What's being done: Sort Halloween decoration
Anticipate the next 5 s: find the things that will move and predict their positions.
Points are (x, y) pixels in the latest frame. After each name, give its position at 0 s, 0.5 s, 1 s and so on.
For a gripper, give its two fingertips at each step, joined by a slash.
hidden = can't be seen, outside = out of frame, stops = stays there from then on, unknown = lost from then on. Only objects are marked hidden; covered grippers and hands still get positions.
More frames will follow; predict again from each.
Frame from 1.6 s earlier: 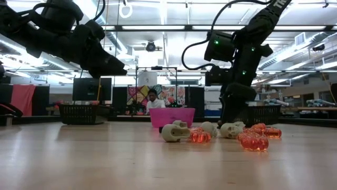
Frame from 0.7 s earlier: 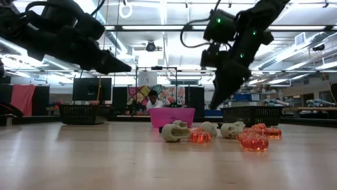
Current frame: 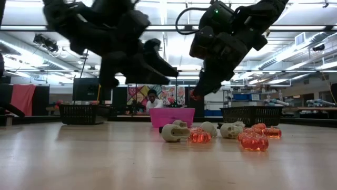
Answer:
translucent orange pumpkin: (195, 95) (195, 93) (195, 91) (194, 90) (194, 89) (194, 90) (191, 90) (161, 89) (130, 89) (102, 84) hidden
robot's left gripper: (178, 77)/(171, 85) (193, 83)/(185, 95) (199, 88)/(190, 102) (199, 91)/(196, 98) (198, 92)/(197, 95) (198, 94)/(197, 96) (194, 92)/(193, 94) (166, 91)/(166, 93) (131, 97)/(130, 98) (103, 89)/(102, 91) (88, 110)/(87, 111)
robot's right gripper: (195, 93)/(194, 97) (196, 91)/(194, 95) (193, 87)/(191, 92) (194, 86)/(192, 91) (194, 86)/(192, 91) (197, 83)/(193, 92) (219, 98)/(214, 108) (235, 113)/(232, 118) (232, 86)/(229, 91) (228, 85)/(227, 89) (225, 83)/(223, 88)

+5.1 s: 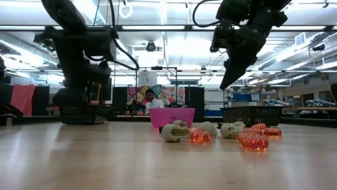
robot's left gripper: (87, 110)/(87, 112) (93, 115)/(91, 117) (99, 116)/(95, 120) (101, 114)/(95, 118) (131, 82)/(129, 85) (166, 102)/(164, 104) (169, 103)/(168, 107) (166, 103)/(163, 107) (185, 100)/(181, 102) (171, 130)/(163, 135) (168, 136)/(167, 136)
robot's right gripper: (224, 83)/(223, 87) (223, 81)/(221, 86) (223, 81)/(221, 86) (223, 81)/(222, 86) (223, 82)/(222, 87) (223, 104)/(223, 105) (220, 96)/(218, 98) (230, 87)/(223, 92) (242, 110)/(234, 111) (239, 102)/(232, 103) (238, 102)/(231, 103)

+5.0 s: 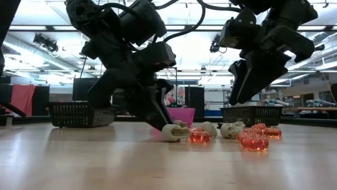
robot's left gripper: (168, 136)/(167, 136) (172, 109)/(172, 109) (173, 97)/(173, 98) (176, 96)/(173, 98) (182, 96)/(171, 96) (183, 121)/(171, 123) (180, 136)/(169, 139) (173, 135)/(172, 135) (179, 91)/(179, 91) (174, 94)/(174, 96) (185, 96)/(182, 98)
robot's right gripper: (238, 102)/(231, 103) (239, 103)/(233, 104) (236, 102)/(230, 102) (238, 103)/(232, 104) (236, 103)/(230, 104) (237, 104)/(230, 104) (237, 104)/(231, 105) (237, 104)/(231, 104) (238, 105)/(232, 105) (238, 105)/(232, 105) (238, 95)/(232, 96)

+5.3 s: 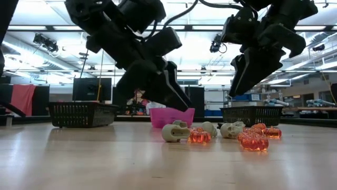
small black ornament: (221, 127) (221, 127) (221, 127) (219, 124) (209, 91) (191, 90) (174, 90) hidden hidden hidden hidden
robot's left gripper: (189, 105)/(187, 110) (188, 107)/(186, 111) (185, 109)/(183, 113) (182, 112)/(180, 117) (172, 119)/(166, 125) (165, 127)/(158, 134) (170, 122)/(169, 127) (176, 115)/(174, 122) (172, 119)/(170, 126) stops
robot's right gripper: (237, 94)/(232, 95) (229, 92)/(225, 97) (224, 120)/(221, 120) (223, 132)/(221, 130) (207, 93)/(207, 93) (173, 89)/(173, 89) (173, 89)/(174, 90) (197, 79)/(197, 81) (220, 94)/(217, 97) (238, 119)/(230, 117) (243, 129)/(235, 127)

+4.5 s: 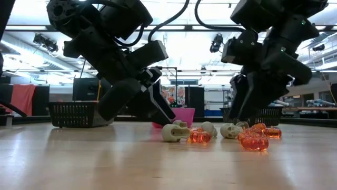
ivory toy skull: (241, 128) (238, 125) (234, 121) (231, 118) (238, 92) hidden hidden hidden hidden hidden hidden
robot's right gripper: (238, 119)/(230, 117) (243, 129)/(235, 127) (239, 128)/(235, 127) (233, 120)/(231, 119) (236, 83)/(238, 81) (251, 97)/(254, 96) (252, 109)/(256, 107) (237, 80)/(240, 81) (224, 83)/(220, 88) (211, 107)/(201, 110) (212, 133)/(204, 131)

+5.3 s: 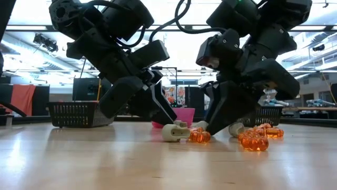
ivory toy skull: (202, 128) (223, 103) (242, 96) (252, 100) hidden hidden hidden hidden hidden hidden hidden
ivory toy skull: (236, 130) (236, 130) (236, 130) (236, 130) (236, 130) (236, 130) (236, 130) (236, 130) (234, 130) (230, 101) (244, 99)
translucent orange pumpkin: (274, 132) (274, 132) (274, 132) (274, 132) (274, 132) (274, 132) (274, 132) (296, 134) (302, 135) stops
translucent orange pumpkin: (256, 132) (256, 132) (256, 132) (256, 132) (256, 132) (256, 132) (256, 132) (284, 132) (291, 132) stops
robot's right gripper: (208, 131)/(205, 130) (225, 101)/(223, 99) (249, 94)/(249, 92) (256, 104)/(257, 100) (237, 92)/(237, 88) (226, 96)/(219, 98) (236, 114)/(221, 115) (241, 142)/(225, 137) (238, 135)/(231, 132) (232, 106)/(229, 103) (254, 90)/(255, 87)

